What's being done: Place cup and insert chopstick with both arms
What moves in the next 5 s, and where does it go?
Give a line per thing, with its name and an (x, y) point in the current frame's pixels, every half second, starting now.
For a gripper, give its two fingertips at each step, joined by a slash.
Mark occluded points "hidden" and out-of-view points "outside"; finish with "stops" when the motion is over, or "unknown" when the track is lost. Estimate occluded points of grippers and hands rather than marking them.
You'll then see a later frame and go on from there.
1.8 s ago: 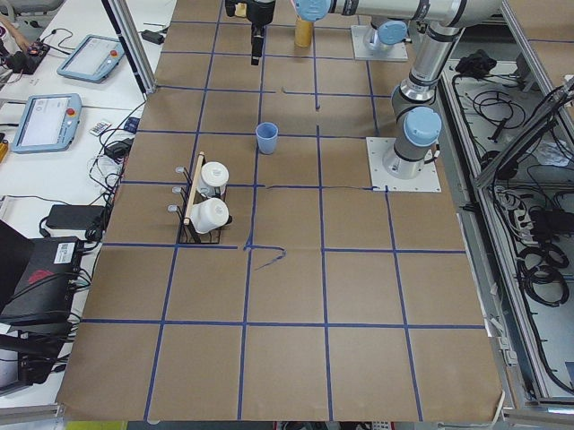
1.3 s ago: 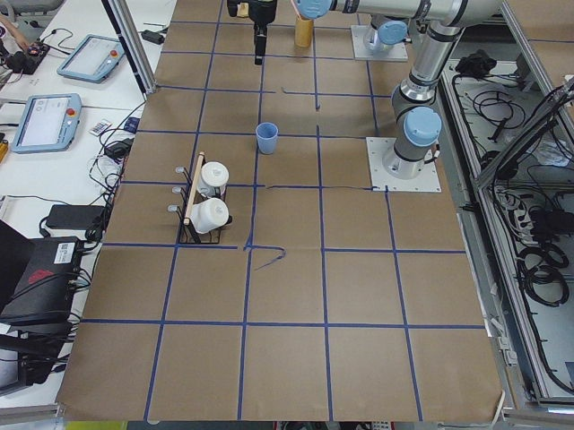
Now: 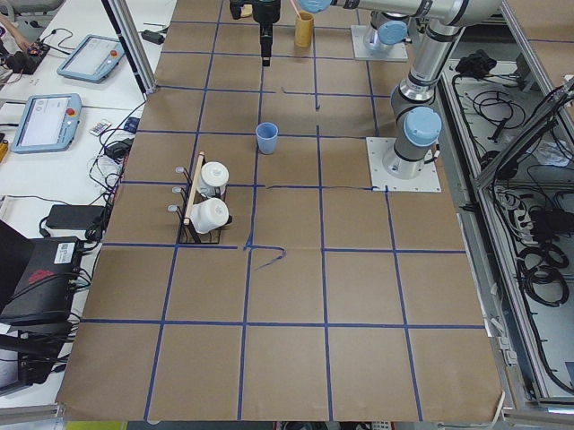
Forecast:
light blue cup: (266, 138) (266, 138) (266, 138) (266, 138) (266, 138) (266, 138) (266, 127) (264, 110) (262, 93) (257, 85) (252, 78)
right gripper: (266, 67)/(266, 62) (267, 93)/(267, 86) (268, 119)/(267, 111) (268, 145)/(267, 135) (269, 149)/(268, 140) (270, 149)/(268, 142) (269, 137)/(267, 130) (268, 116)/(266, 110) (266, 97)/(264, 92) (261, 89)/(259, 83) (256, 81)/(254, 76)

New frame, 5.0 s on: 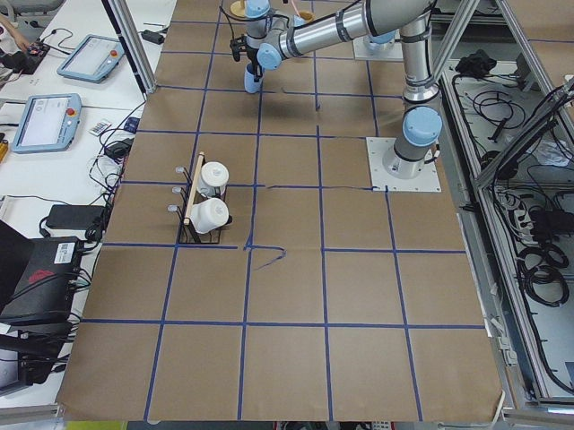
pink chopstick: (300, 16) (300, 16) hidden hidden hidden hidden hidden hidden hidden hidden (247, 47)
right gripper: (257, 82)/(255, 76) (252, 78)/(251, 72) (251, 74)/(250, 67) (252, 69)/(252, 63) (254, 65)/(254, 59) (256, 67)/(256, 62) (257, 68)/(257, 63) stops

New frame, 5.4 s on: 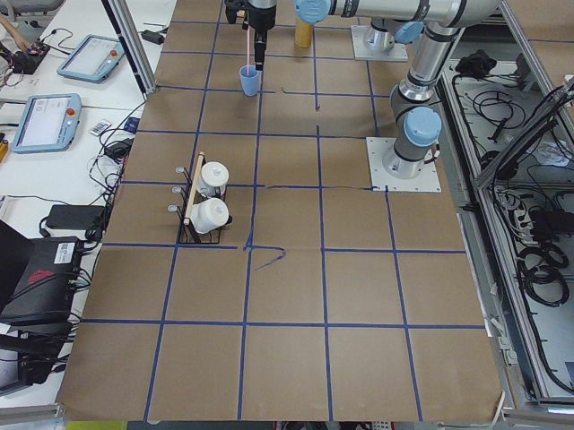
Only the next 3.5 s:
pink chopstick: (248, 52) (254, 64) stops

